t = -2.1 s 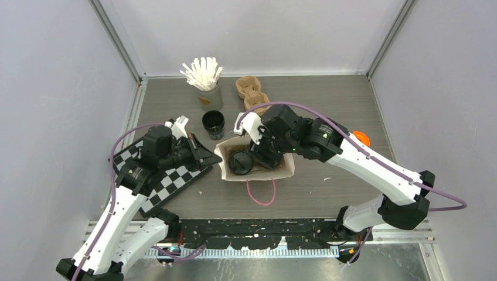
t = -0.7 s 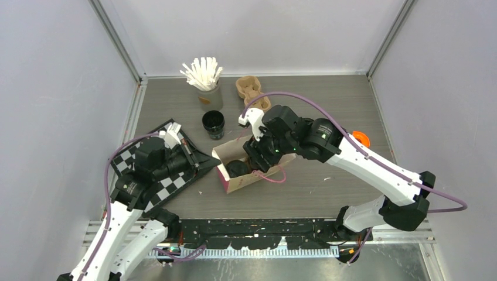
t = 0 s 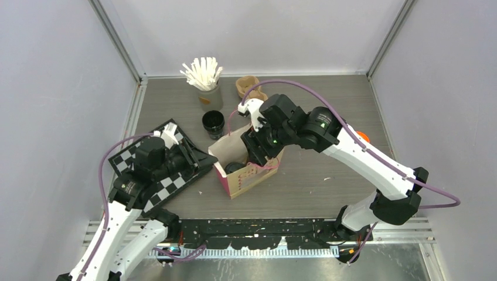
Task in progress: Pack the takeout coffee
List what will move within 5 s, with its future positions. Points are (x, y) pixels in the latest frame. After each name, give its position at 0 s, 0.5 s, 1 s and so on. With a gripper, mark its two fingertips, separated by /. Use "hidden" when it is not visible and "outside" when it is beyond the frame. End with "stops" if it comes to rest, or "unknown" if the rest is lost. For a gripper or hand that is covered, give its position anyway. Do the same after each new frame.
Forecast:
white wrapped straw: (195, 82) (195, 82) (195, 82) (195, 82) (195, 81) (194, 77) (190, 63) (211, 90) (232, 117) (240, 138) (239, 154)
robot's left gripper: (213, 162)/(216, 158) (183, 130)/(198, 123) (175, 84)/(186, 75) (179, 72)/(188, 65) (182, 75)/(183, 74) (179, 64)/(180, 63) (162, 46)/(162, 46) (190, 72)/(191, 72) (211, 106)/(211, 105) (229, 112)/(235, 111) (200, 82)/(214, 79)
robot's right gripper: (251, 159)/(262, 147) (256, 137)/(274, 121) (281, 137)/(300, 120) (270, 123)/(294, 109) (265, 126)/(287, 109) (278, 130)/(301, 111) (281, 132)/(304, 114) (299, 129)/(323, 112) (304, 130)/(328, 113) (310, 128)/(336, 112) (316, 125)/(343, 112)

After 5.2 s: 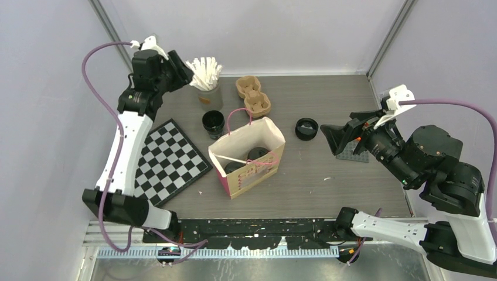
white wrapped straw: (196, 77) (196, 77) (196, 77) (197, 77) (197, 71) (196, 48) (222, 62) (245, 104) (245, 121) (243, 137) (243, 141)
robot's left gripper: (180, 77)/(191, 72) (182, 69)/(190, 63) (180, 59)/(188, 53) (185, 61)/(189, 58) (188, 56)/(188, 56) (174, 23)/(174, 23) (192, 31)/(192, 31) (219, 79)/(219, 79) (227, 101)/(227, 101) (212, 107)/(222, 107) (199, 124)/(212, 126)
robot's right gripper: (320, 124)/(347, 112) (319, 125)/(346, 115) (318, 123)/(347, 114) (320, 122)/(349, 114) (326, 122)/(354, 114) (328, 126)/(355, 118) (330, 135)/(357, 123) (332, 140)/(358, 126) (347, 143)/(373, 129) (345, 146)/(370, 137) (312, 143)/(339, 141)

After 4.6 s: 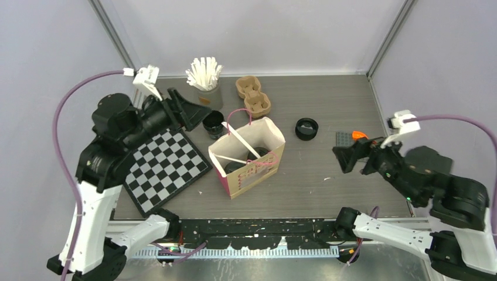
robot's left gripper: (199, 107)/(211, 108) (205, 122)/(217, 124) (220, 122)/(223, 122) (232, 124)/(234, 124) (227, 121)/(235, 121) (223, 121)/(230, 121) (218, 123)/(225, 122) (215, 125)/(222, 124) (210, 130)/(218, 129) stops
robot's right gripper: (332, 146)/(359, 140) (311, 142)/(337, 141) (311, 140)/(336, 138) (317, 141)/(342, 138) (258, 137)/(276, 125) (240, 141)/(250, 129) (235, 141)/(241, 132) (236, 138)/(237, 136) stops

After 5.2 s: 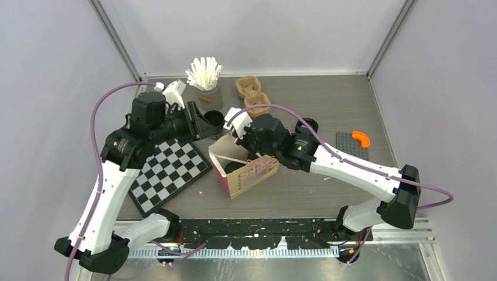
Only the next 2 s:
white wrapped straw: (245, 151) hidden (238, 160) stops
robot's left gripper: (208, 132)/(217, 130) (209, 132)/(217, 130) (205, 131)/(214, 129) (182, 114)/(203, 115) (176, 143)/(197, 146)
robot's right gripper: (239, 136)/(240, 136) (246, 138)/(246, 137) (244, 144)/(247, 134) (270, 132)/(292, 116) (337, 133)/(359, 135)

